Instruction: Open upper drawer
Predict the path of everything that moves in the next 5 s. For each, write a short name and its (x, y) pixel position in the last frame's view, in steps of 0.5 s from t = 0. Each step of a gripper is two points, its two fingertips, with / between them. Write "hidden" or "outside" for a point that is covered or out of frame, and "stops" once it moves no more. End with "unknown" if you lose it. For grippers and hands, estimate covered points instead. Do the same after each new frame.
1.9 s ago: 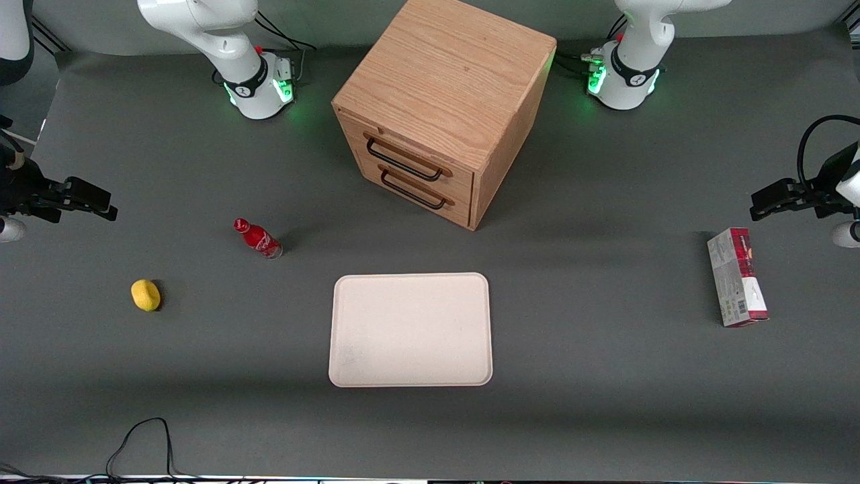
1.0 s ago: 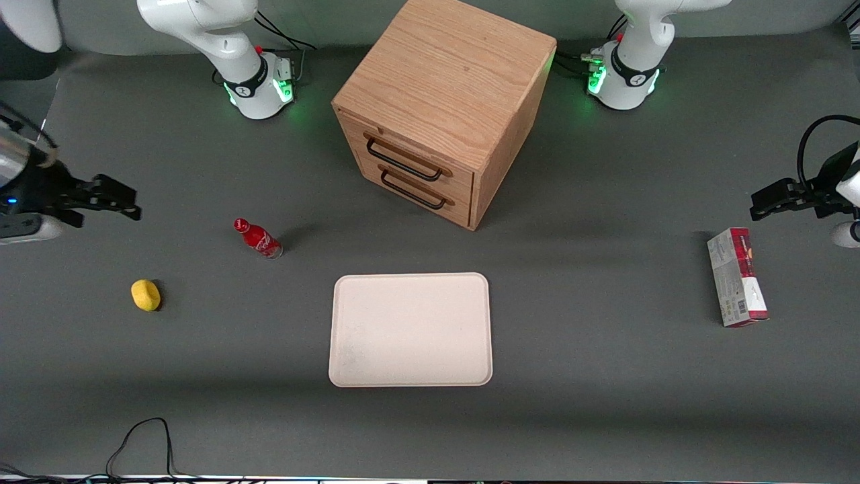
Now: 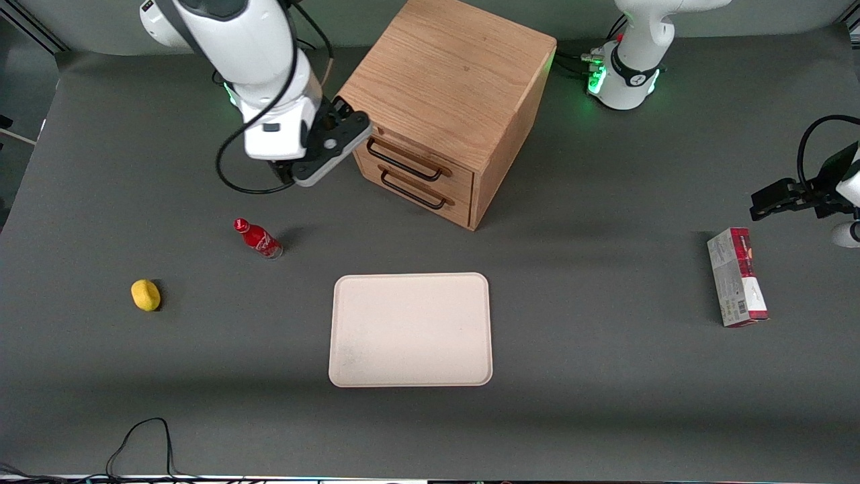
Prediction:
wooden upper drawer with black handle: (434, 112) (434, 112) (434, 112) (434, 112) (434, 112) (434, 112) (434, 112) (433, 113) (431, 116) (426, 124) (421, 133)
gripper: (309, 182)/(348, 148) (348, 175)/(379, 138) (366, 176)/(387, 136) (380, 174)/(400, 132) (382, 184)/(402, 144) (383, 197)/(402, 159) (383, 200)/(402, 163) (383, 203)/(401, 166) (380, 211)/(398, 174) (377, 215)/(395, 178) (369, 228)/(389, 191)

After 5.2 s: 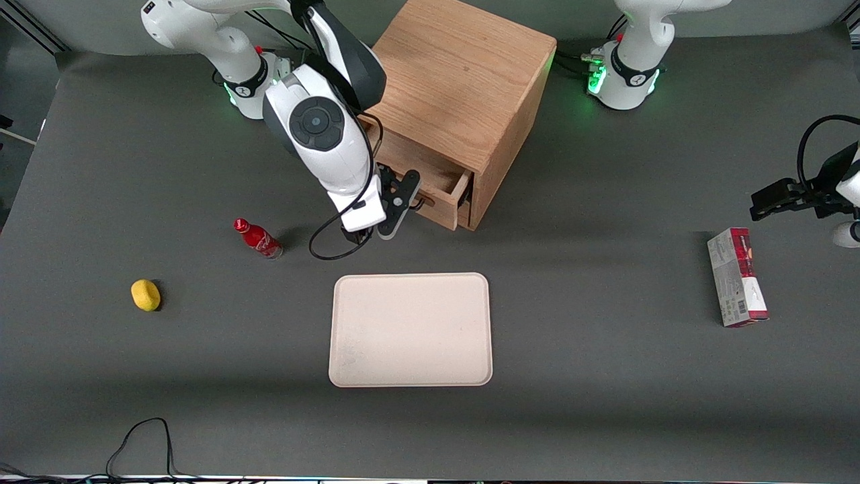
wooden upper drawer with black handle: (418, 137) (410, 150) (401, 164) (393, 177) (387, 187) (381, 197) stops
gripper: (368, 235)/(388, 198) (351, 257)/(373, 219) (344, 265)/(367, 228) (333, 277)/(358, 241) (319, 293)/(346, 257) (316, 298)/(343, 262) (311, 301)/(339, 266) (310, 302)/(337, 267) (297, 298)/(327, 258) (256, 271)/(299, 236) (154, 249)/(211, 234)

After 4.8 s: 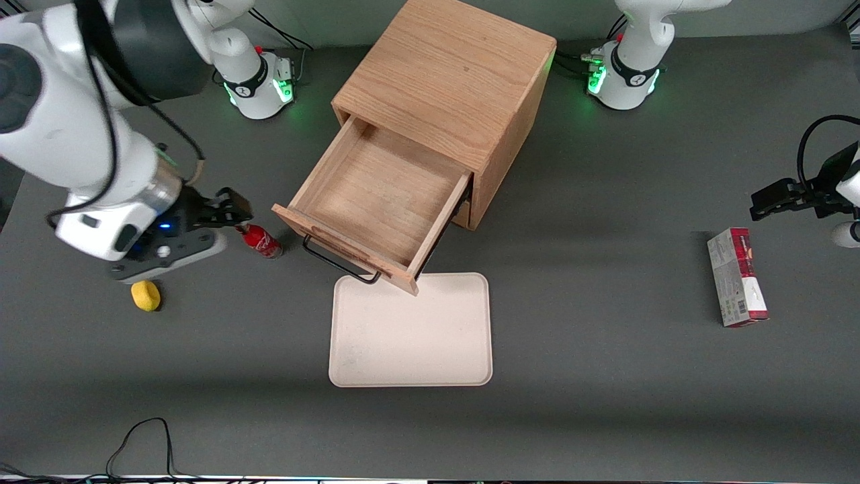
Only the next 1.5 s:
gripper: (190, 251)/(244, 231) (91, 244)/(148, 236) (61, 235)/(114, 231) (60, 231)/(112, 228)

